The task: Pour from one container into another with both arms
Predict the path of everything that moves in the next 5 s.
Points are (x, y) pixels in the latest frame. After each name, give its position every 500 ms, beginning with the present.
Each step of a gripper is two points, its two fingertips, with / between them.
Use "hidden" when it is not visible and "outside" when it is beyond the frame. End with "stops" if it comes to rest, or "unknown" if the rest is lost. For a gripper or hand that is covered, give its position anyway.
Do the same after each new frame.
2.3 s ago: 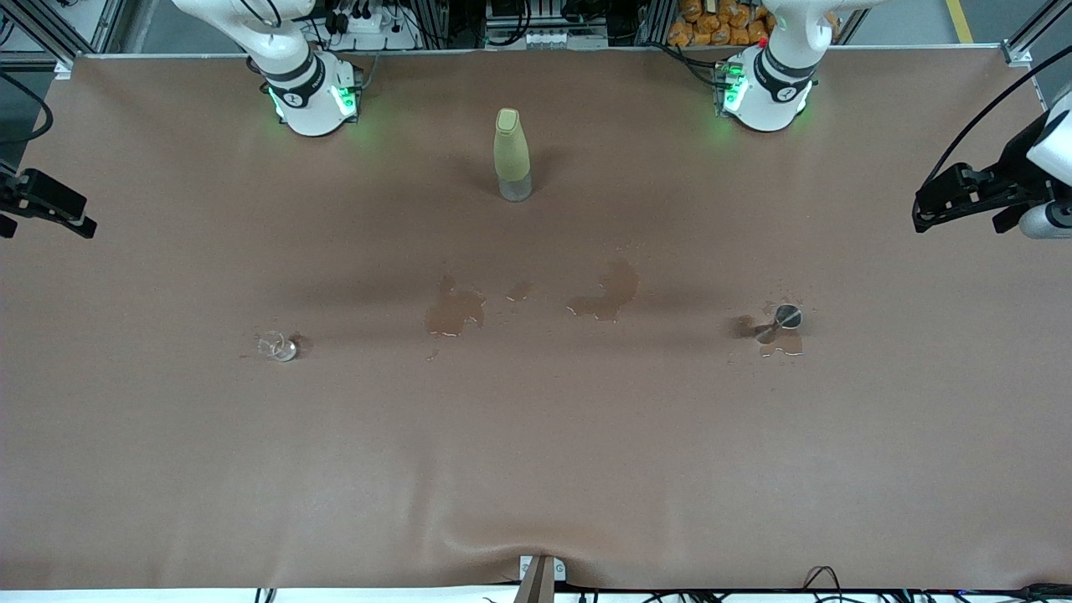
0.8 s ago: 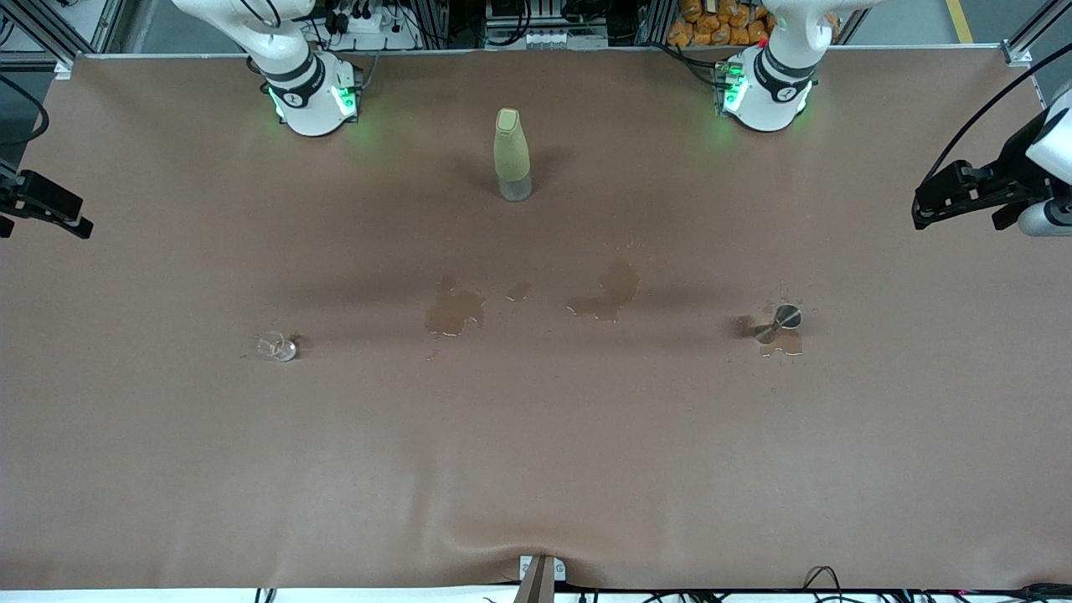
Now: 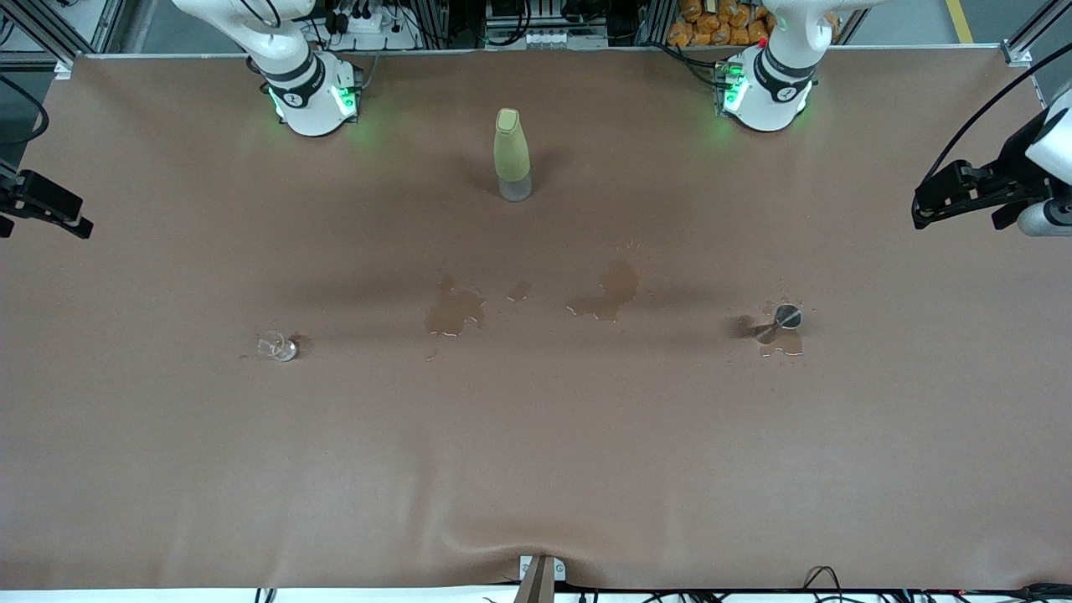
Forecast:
robot's left gripper: (918, 224)/(991, 223) (918, 223)/(991, 223) (918, 223)/(991, 223) (916, 224)/(989, 223) (915, 223)/(985, 235) (929, 242)/(981, 274) (915, 266)/(942, 320) (898, 282)/(912, 337) (860, 294)/(860, 346) (828, 300)/(822, 346) (800, 298)/(793, 342)
robot's right gripper: (13, 231)/(87, 232) (12, 231)/(86, 232) (11, 230)/(85, 232) (11, 231)/(85, 231) outside/(44, 214) outside outside outside (43, 353)/(64, 297) (101, 374)/(117, 324) (160, 368)/(173, 325)

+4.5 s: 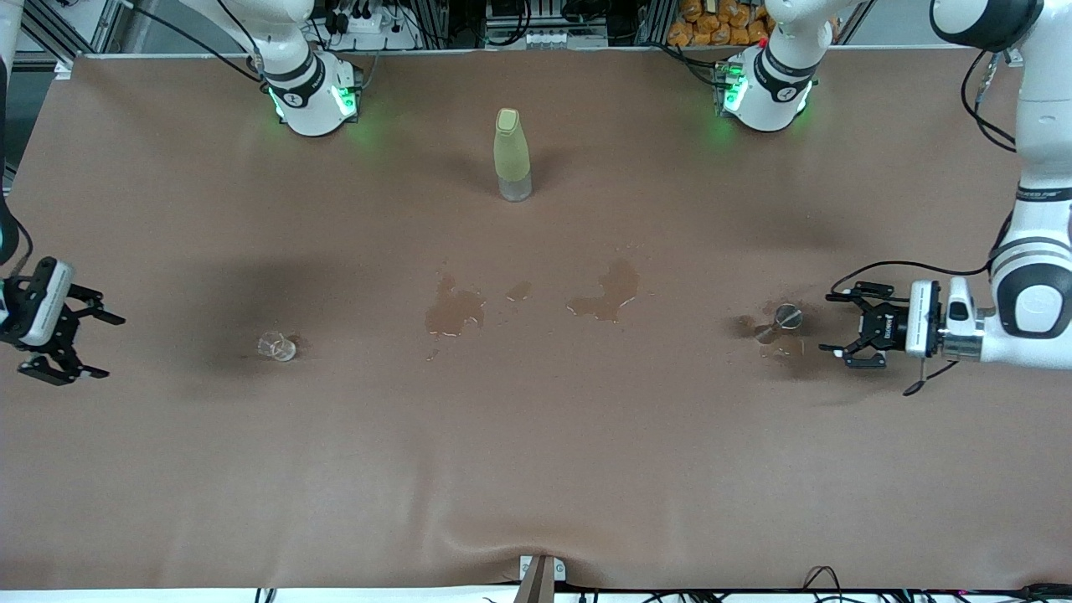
metal jigger: (781, 323) (781, 323) (781, 323) (781, 323) (781, 322) (781, 321) (778, 320) (772, 321) (756, 326) (716, 334) (667, 342)
robot's left gripper: (826, 300)/(820, 346) (799, 299)/(792, 342) (785, 300)/(778, 342) (780, 301)/(773, 341) (775, 305)/(770, 338) (771, 310)/(767, 334) (767, 317)/(765, 328) (764, 319)/(763, 328) (739, 325)/(737, 335) (702, 337)/(701, 348) (647, 351)/(646, 362)
robot's right gripper: (104, 374)/(120, 325) (163, 367)/(176, 324) (203, 353)/(214, 312) (211, 354)/(227, 314) (228, 361)/(247, 321) (233, 365)/(253, 326) (247, 371)/(267, 332) (263, 376)/(283, 337) (275, 379)/(294, 340) (287, 381)/(305, 343) (299, 371)/(306, 356)

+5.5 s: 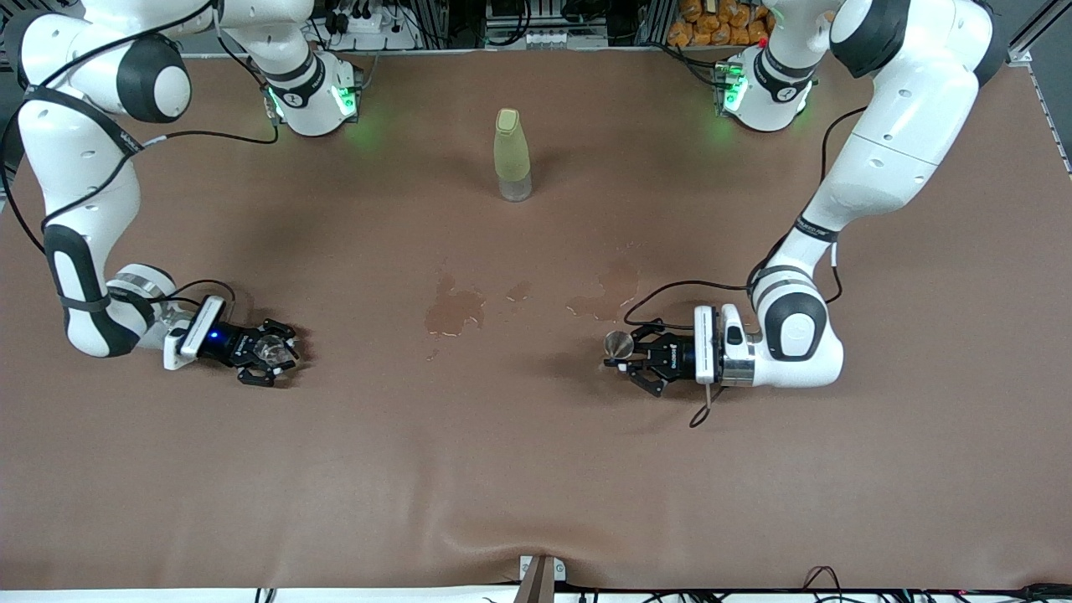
small clear glass: (273, 350) (264, 325) (254, 300) (267, 279) (285, 258) (315, 245) (351, 237) (384, 229) (393, 224) (401, 218) (408, 214)
metal jigger: (616, 350) (561, 336) (506, 322) (468, 299) (434, 275) (422, 266) stops
robot's left gripper: (604, 351)/(604, 362) (554, 346)/(554, 357) (496, 326)/(497, 337) (454, 297)/(454, 308) (424, 276)/(423, 287) (412, 263)/(411, 274) stops
robot's right gripper: (300, 367)/(304, 359) (298, 345)/(301, 337) (291, 306)/(292, 297) (281, 258)/(281, 249) (313, 255)/(313, 245) (358, 250)/(358, 241) (393, 241)/(392, 231) (427, 229)/(426, 220) (443, 216)/(442, 206) (443, 216)/(443, 207) (451, 219)/(451, 209)

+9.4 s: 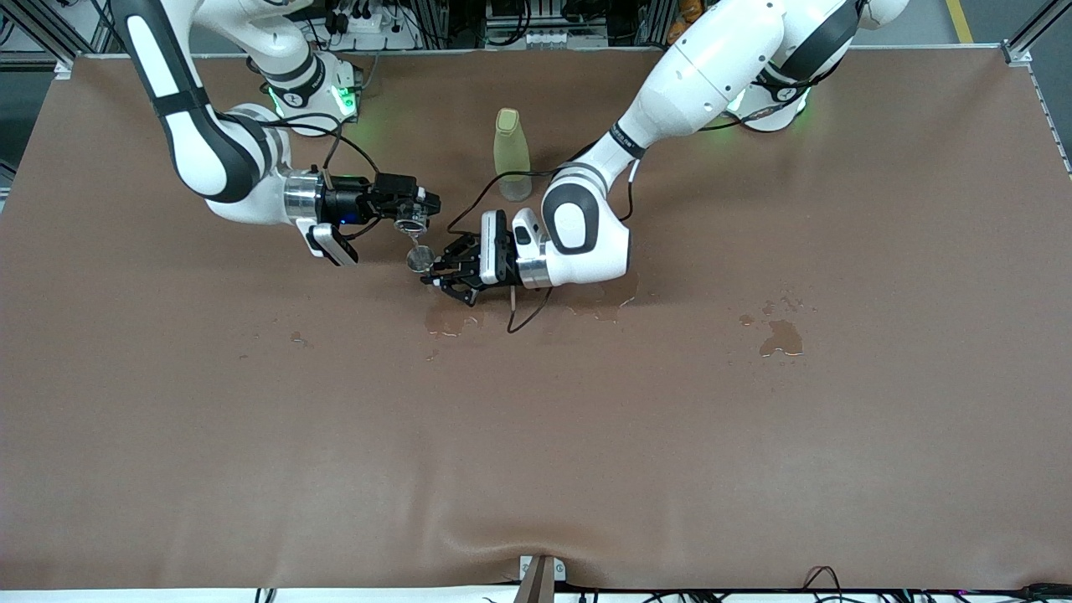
small clear glass: (412, 218) (412, 218) (412, 218) (410, 217) (373, 228) (294, 247) (214, 268) (212, 301) (228, 317) (254, 324) (280, 330)
metal jigger: (424, 265) (424, 265) (424, 265) (424, 265) (426, 269) (456, 279) (517, 291) (614, 290) (684, 292) (737, 296) (789, 300)
robot's left gripper: (420, 269)/(419, 279) (420, 269)/(419, 279) (419, 268)/(419, 278) (419, 268)/(419, 278) (420, 268)/(419, 278) (440, 287)/(440, 298) (508, 296)/(509, 307) (604, 294)/(604, 305) (699, 296)/(699, 306) (759, 300)/(760, 310) (775, 304)/(778, 314)
robot's right gripper: (452, 205)/(451, 201) (452, 204)/(451, 201) (452, 204)/(450, 201) (452, 202)/(450, 199) (433, 213)/(432, 206) (329, 234)/(328, 224) (257, 282)/(258, 272) (241, 323)/(244, 314) (273, 336)/(275, 328) (302, 337)/(304, 330) (309, 342)/(311, 334)

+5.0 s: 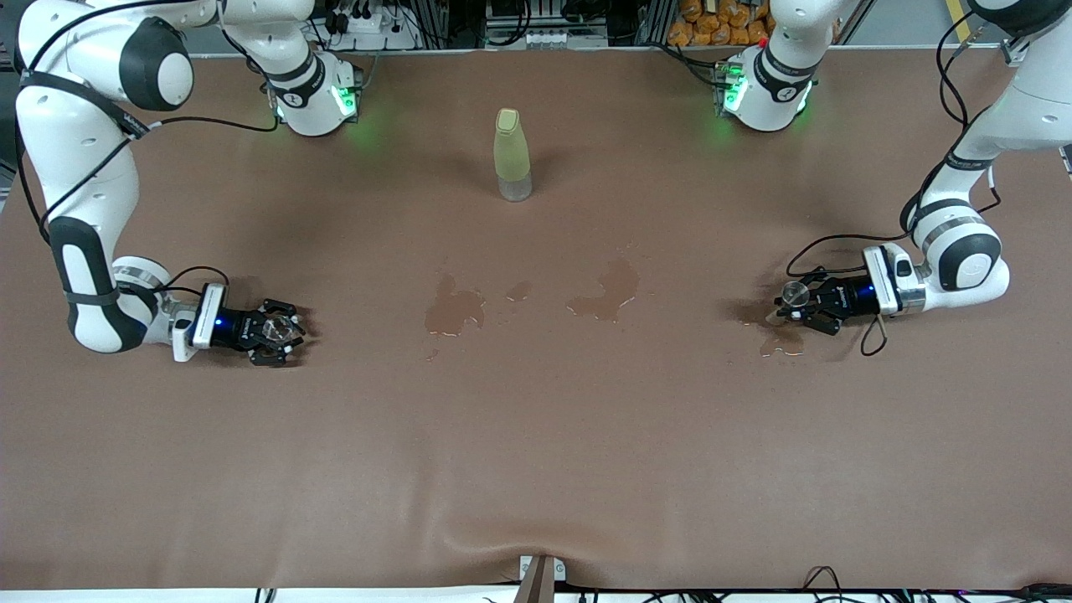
robot's left gripper: (775, 304)/(777, 313) (774, 308)/(776, 317) (772, 305)/(774, 316) (776, 295)/(784, 330) (818, 294)/(824, 338) (886, 296)/(892, 347) (907, 288)/(919, 343) (890, 289)/(924, 337) (846, 296)/(906, 315) (845, 285)/(912, 294) (862, 290)/(928, 289)
robot's right gripper: (309, 341)/(311, 334) (311, 344)/(312, 336) (296, 361)/(305, 324) (249, 371)/(258, 328) (158, 350)/(171, 303) (71, 292)/(100, 249) (21, 220)/(70, 189) (49, 183)/(114, 163) (49, 175)/(125, 166) (10, 172)/(87, 170) (18, 191)/(95, 187)

